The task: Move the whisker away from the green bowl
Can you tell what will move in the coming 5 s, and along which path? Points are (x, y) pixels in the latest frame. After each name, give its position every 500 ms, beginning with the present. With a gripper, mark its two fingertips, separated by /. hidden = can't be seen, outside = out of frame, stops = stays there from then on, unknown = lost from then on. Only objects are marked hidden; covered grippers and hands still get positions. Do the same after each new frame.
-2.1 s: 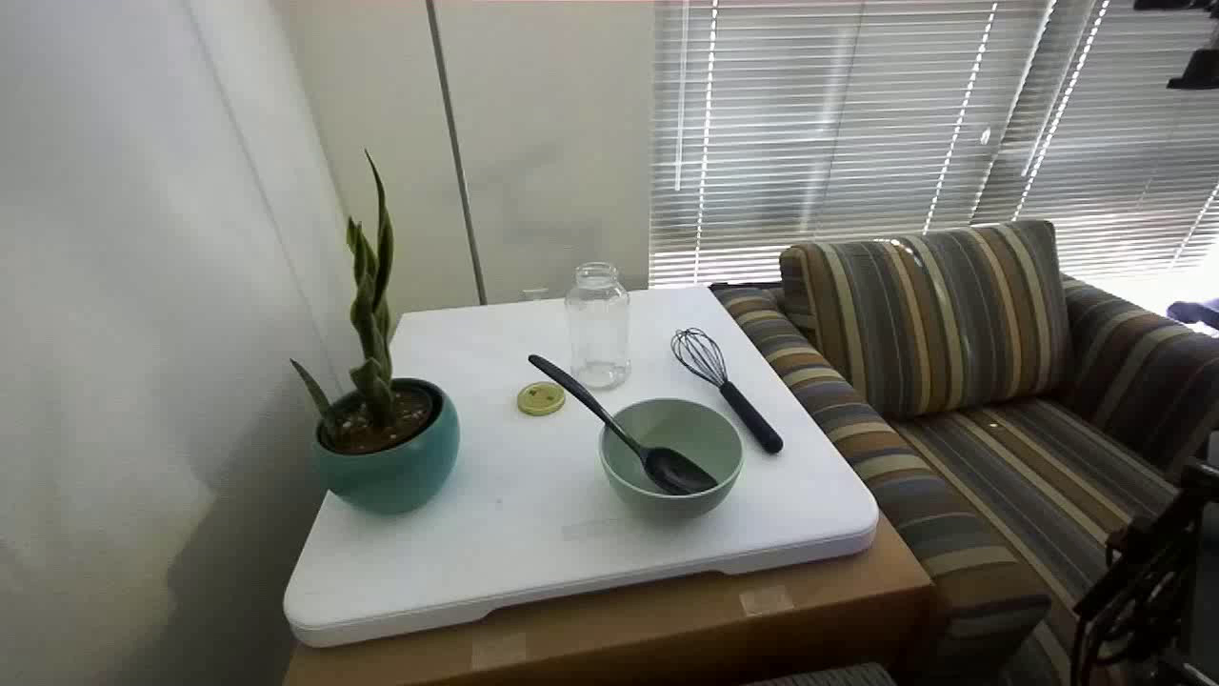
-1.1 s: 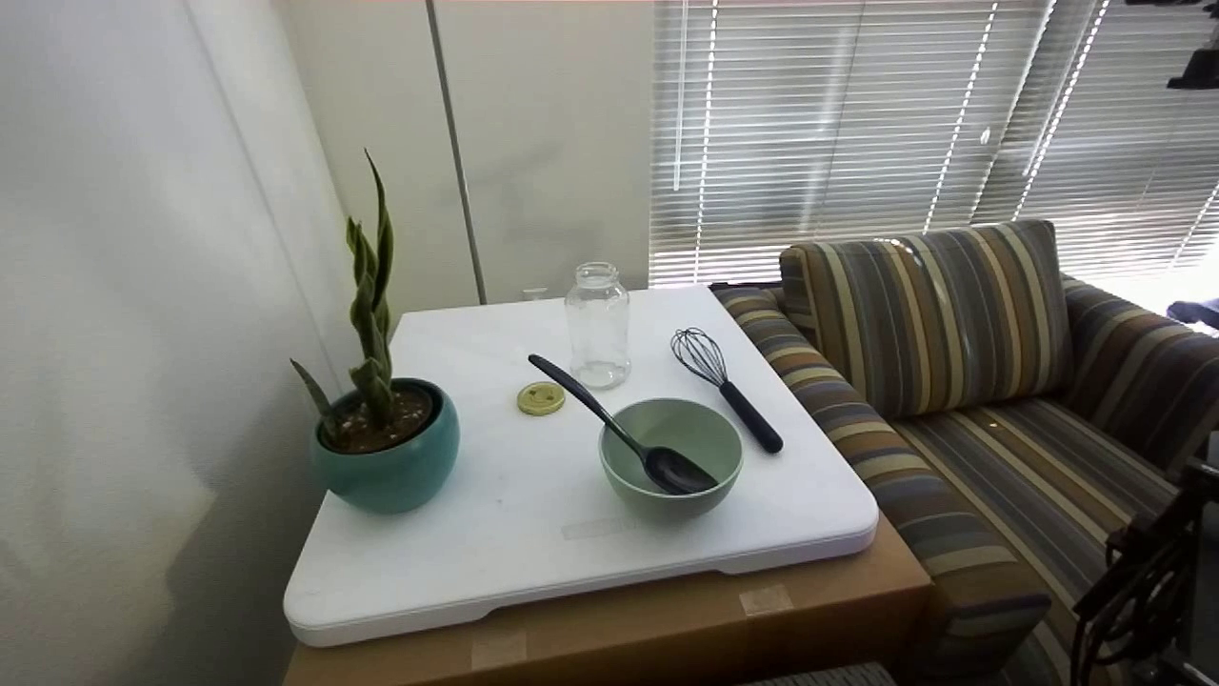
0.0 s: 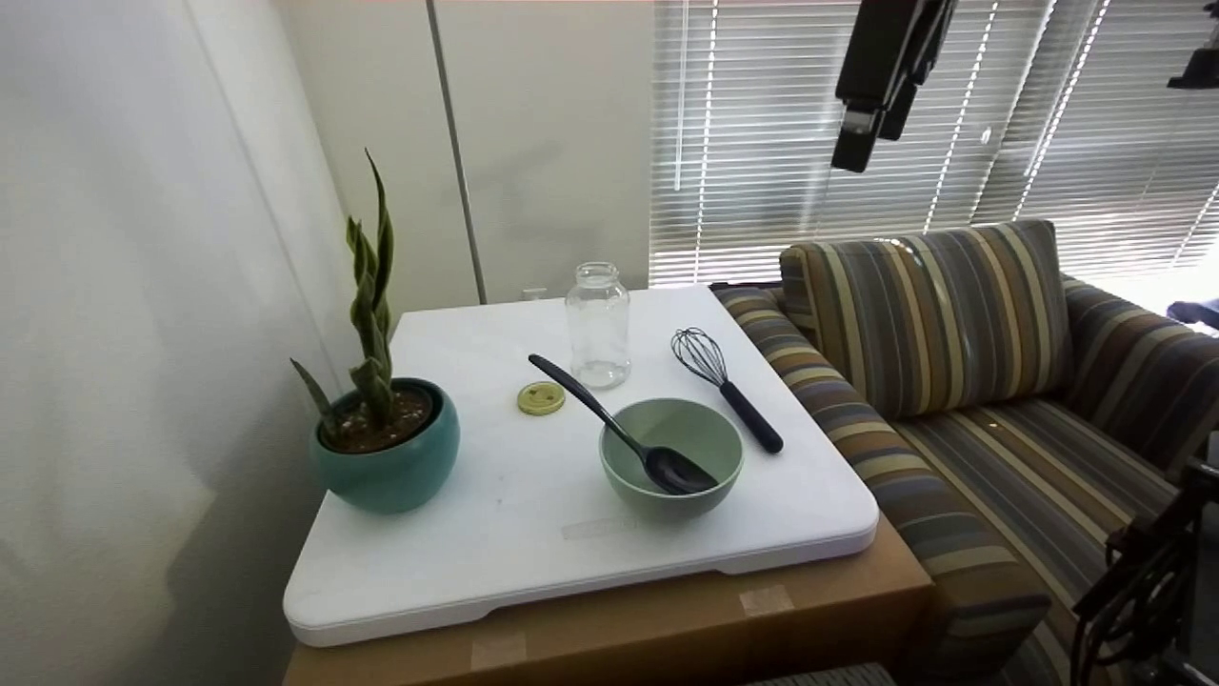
black wire whisk: (728, 391) (728, 391) (728, 391) (728, 391) (728, 391) (728, 391) (728, 391) (728, 391) (728, 390) (731, 386) (731, 346)
gripper: (876, 131)/(845, 160) (877, 124)/(829, 149) (854, 163)/(780, 174) (838, 267)/(767, 274) (825, 275)/(757, 283) (823, 291)/(759, 297) (808, 329)/(746, 335) (801, 379)/(742, 390) (794, 409)/(737, 421) (777, 426)/(750, 432) (773, 415)/(758, 420)

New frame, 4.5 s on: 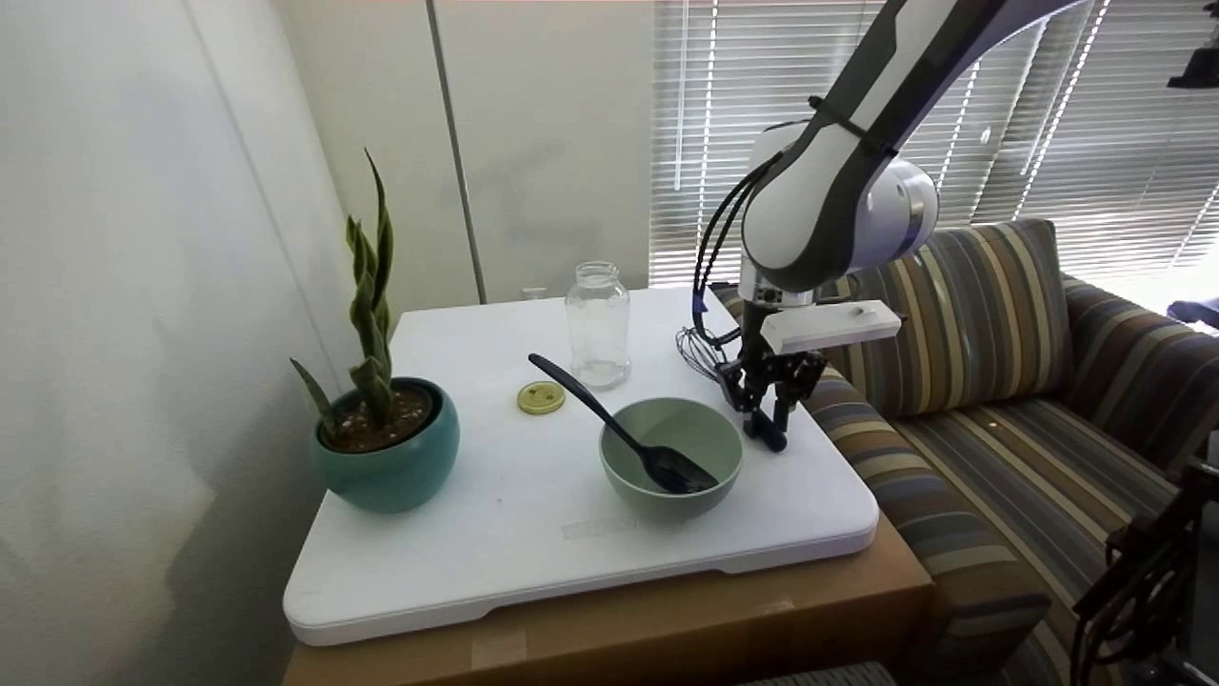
black wire whisk: (731, 389) (731, 349) (730, 308) (725, 273) (702, 256) (682, 233) (678, 203) (682, 206) (683, 231) (682, 279) (672, 306)
gripper: (778, 426)/(750, 432) (773, 418)/(757, 423) (773, 345)/(760, 351) (785, 299)/(777, 309) (786, 289)/(784, 300) (737, 245)/(734, 255) (735, 226)/(731, 235) (735, 230)/(731, 238) (740, 251)/(736, 259) (730, 297)/(726, 305) (722, 331)/(717, 339)

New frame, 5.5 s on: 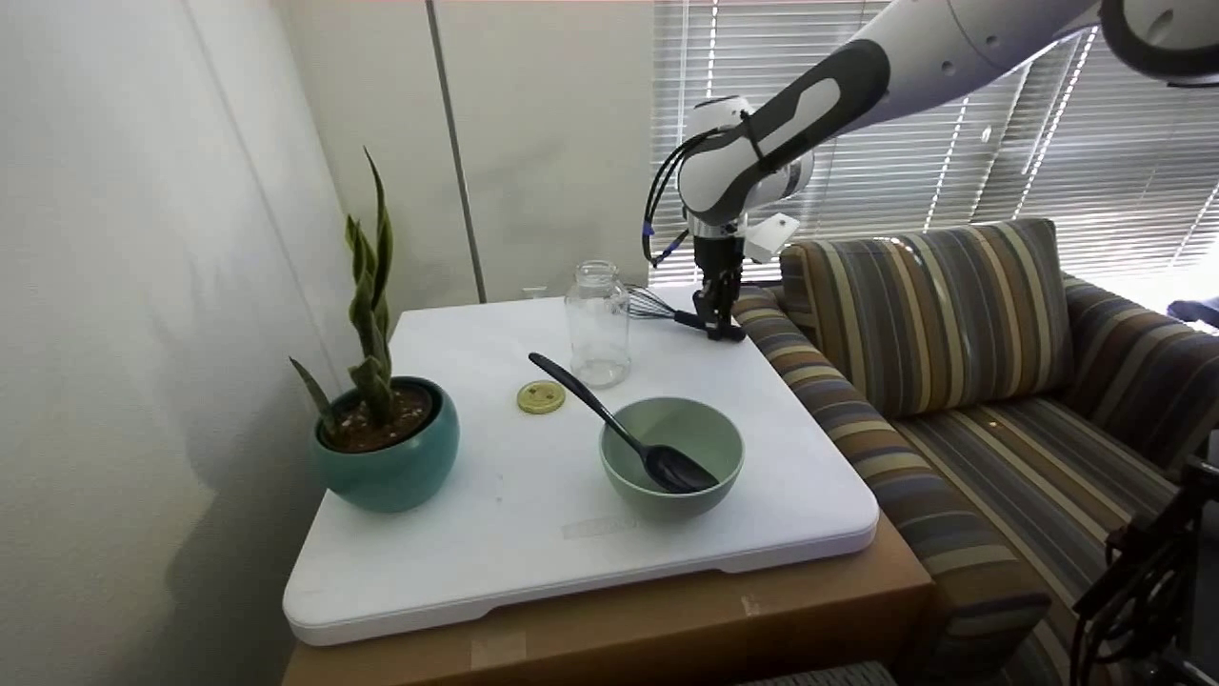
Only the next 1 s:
gripper: (724, 329)/(716, 339) (718, 301)/(697, 319) (707, 242)/(675, 260)

